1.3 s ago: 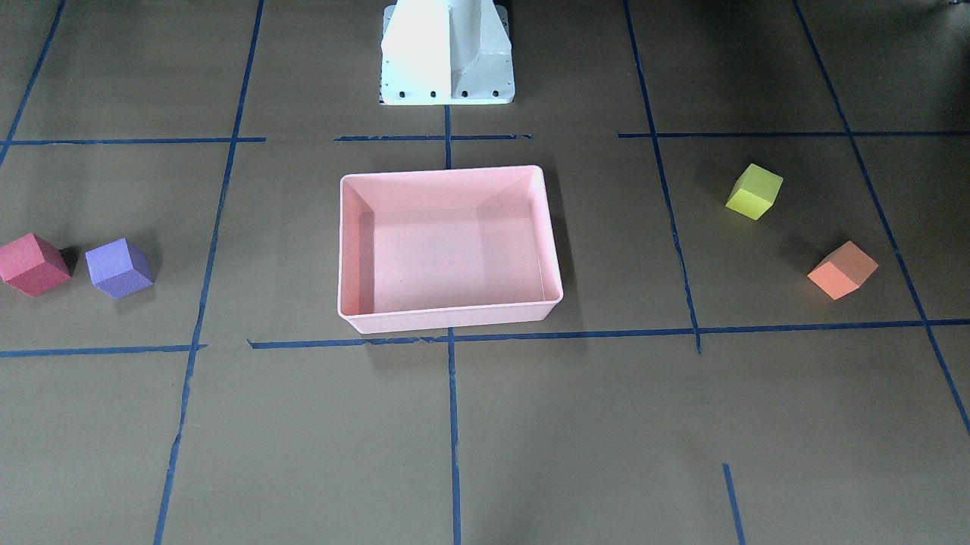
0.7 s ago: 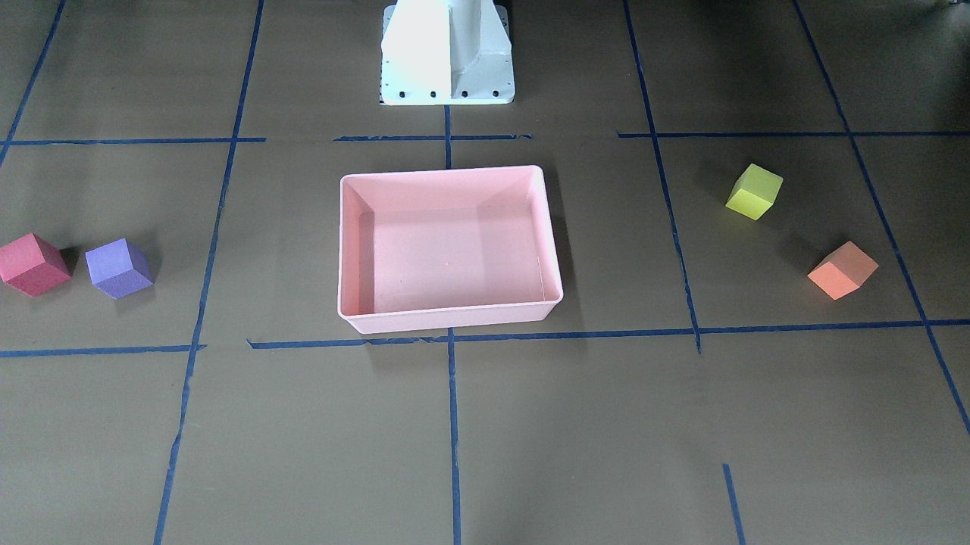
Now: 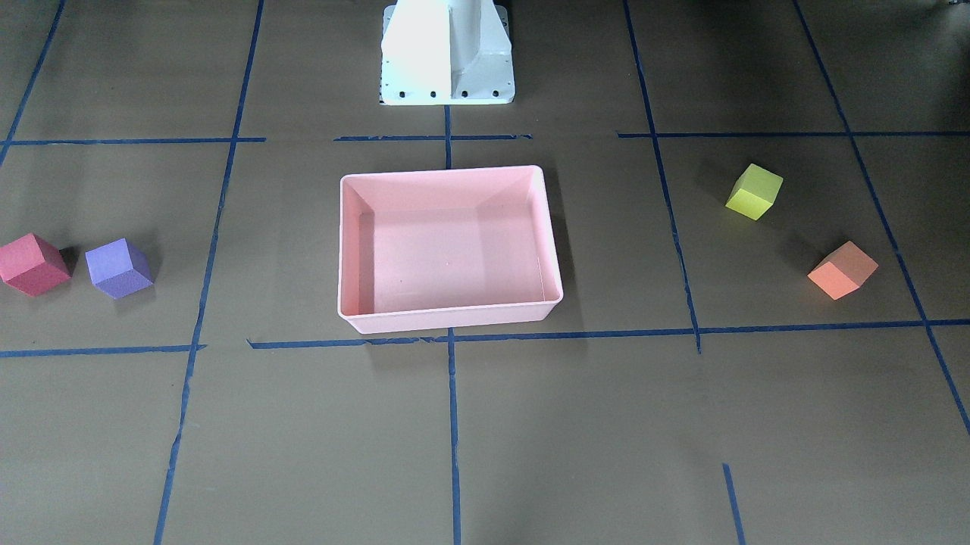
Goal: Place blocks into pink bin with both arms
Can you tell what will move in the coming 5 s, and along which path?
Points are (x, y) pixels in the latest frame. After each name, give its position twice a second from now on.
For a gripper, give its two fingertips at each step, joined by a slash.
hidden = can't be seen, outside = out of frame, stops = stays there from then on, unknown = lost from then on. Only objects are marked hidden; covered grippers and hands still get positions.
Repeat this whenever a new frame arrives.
red block: (32, 265) (32, 265) (32, 265) (32, 265) (33, 266) (33, 266) (56, 250) (80, 233) (131, 223) (248, 228) (366, 233)
robot's left gripper: outside outside outside outside outside/(968, 114) outside/(968, 112) outside/(967, 110) outside/(964, 109) outside/(963, 108) outside/(955, 111) (955, 137)/(908, 118)
robot's right gripper: outside outside outside (32, 208)/outside (37, 245)/outside (51, 248)/outside (62, 251)/(22, 271) (83, 238)/(47, 259) (156, 198)/(116, 219) (332, 173)/(295, 187) (419, 182)/(366, 193)

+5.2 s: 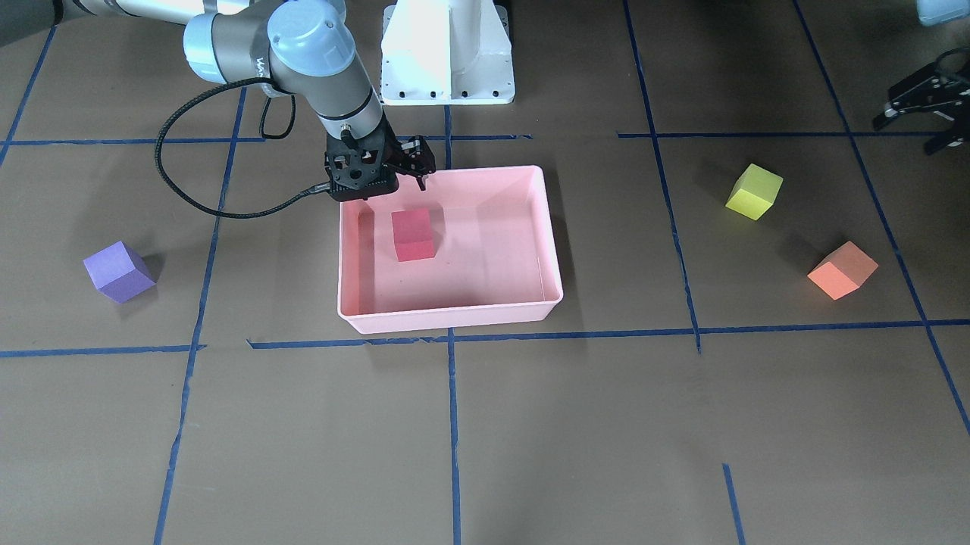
yellow block: (753, 191) (753, 191) (753, 191) (753, 192) (752, 193) (743, 196) (715, 203) (604, 190) (542, 216) (511, 268) (499, 288)
robot's left gripper: (920, 151)/(873, 128) (856, 183)/(808, 160) (805, 201)/(757, 181) (784, 200)/(738, 181) (776, 199)/(730, 180) (768, 205)/(726, 188) (718, 210)/(692, 202) (608, 197)/(581, 188) (531, 202)/(502, 193) (512, 226)/(459, 213) (508, 226)/(454, 213)
robot's right gripper: (422, 185)/(369, 195) (412, 180)/(359, 189) (323, 153)/(267, 161) (285, 152)/(228, 158) (279, 154)/(222, 159) (255, 161)/(197, 164) (184, 166)/(122, 173) (131, 184)/(65, 193) (114, 205)/(47, 217) (120, 249)/(59, 272) (147, 260)/(96, 289)

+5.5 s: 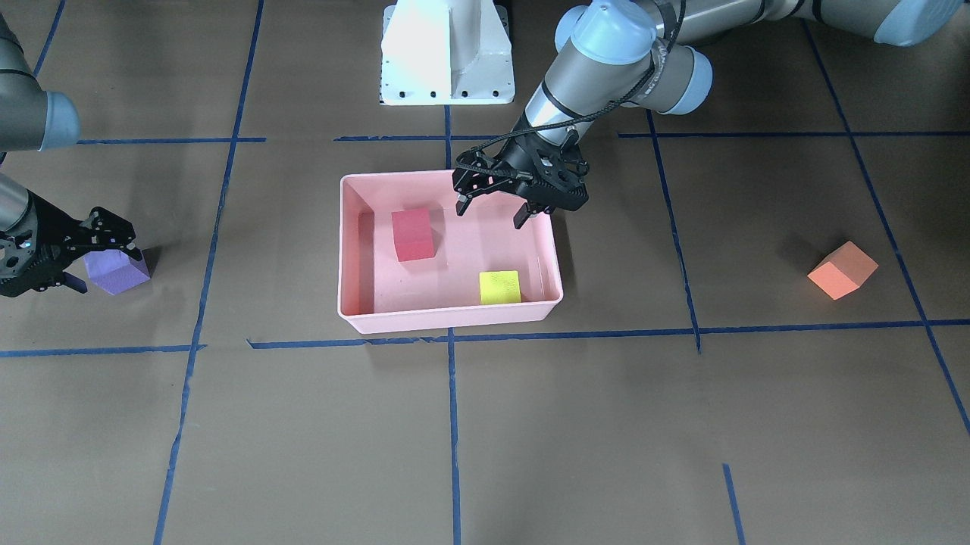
purple block: (115, 268) (115, 268) (132, 263) (224, 242) (327, 221) (373, 214) (389, 225) (389, 246) (388, 267) stops
robot's left gripper: (508, 226)/(455, 213) (509, 226)/(456, 213) (527, 214)/(474, 199) (648, 233)/(595, 214) (776, 251)/(722, 226) (824, 268)/(768, 243) (842, 274)/(785, 251) (870, 285)/(813, 258) (896, 298)/(841, 268) (881, 289)/(834, 255) (864, 281)/(821, 248)
robot's right gripper: (140, 258)/(89, 287) (138, 259)/(89, 284) (146, 257)/(112, 275) (224, 240)/(194, 255) (371, 210)/(339, 220) (412, 205)/(380, 213) (401, 218)/(368, 224) (400, 219)/(345, 228) (364, 206)/(306, 213) (340, 192)/(280, 197) (344, 189)/(285, 194)

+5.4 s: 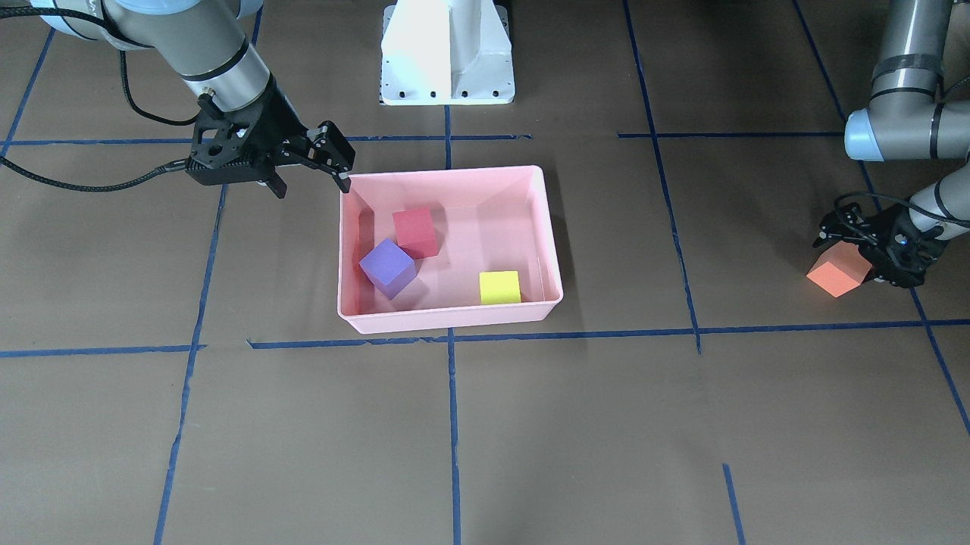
orange block: (840, 268) (834, 268) (748, 249) (620, 220) (524, 211) (496, 247) stops
robot's left gripper: (851, 279)/(810, 246) (849, 280)/(808, 248) (821, 276)/(793, 258) (663, 236)/(637, 221) (519, 198)/(487, 185) (528, 183)/(478, 160) (650, 197)/(602, 174) (811, 183)/(763, 157) (959, 180)/(900, 157) outside outside
robot's right gripper: (346, 188)/(287, 194) (346, 188)/(287, 194) (307, 172)/(249, 177) (265, 172)/(205, 179) (248, 174)/(187, 180) (228, 178)/(166, 185) (125, 185)/(57, 195) outside outside outside outside

